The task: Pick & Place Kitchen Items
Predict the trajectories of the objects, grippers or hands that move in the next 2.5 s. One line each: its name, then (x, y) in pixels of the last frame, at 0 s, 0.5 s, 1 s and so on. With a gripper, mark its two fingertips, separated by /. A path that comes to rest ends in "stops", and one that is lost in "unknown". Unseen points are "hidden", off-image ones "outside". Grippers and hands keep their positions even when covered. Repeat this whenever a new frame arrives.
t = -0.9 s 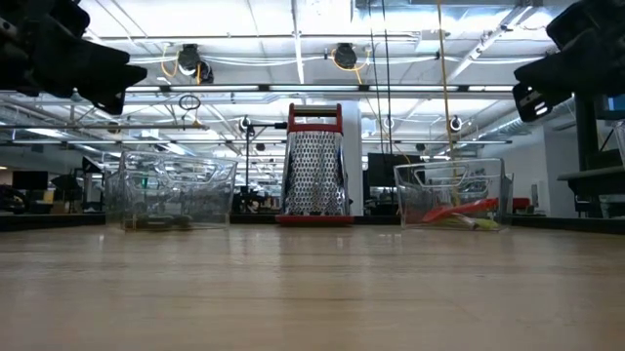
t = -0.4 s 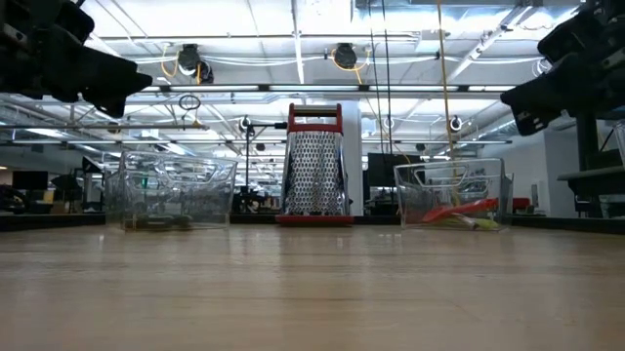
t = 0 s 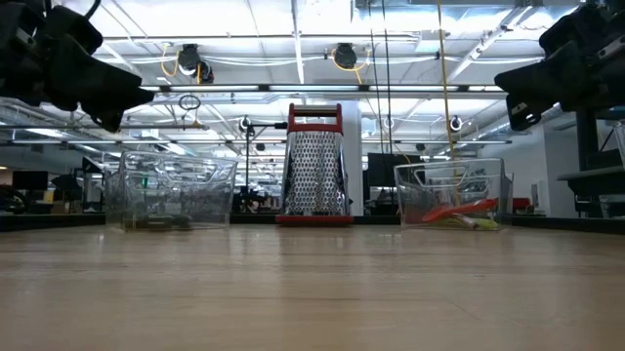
robot's right gripper: (500, 109)/(500, 109) (498, 98)/(498, 98) (497, 82)/(497, 82) stops

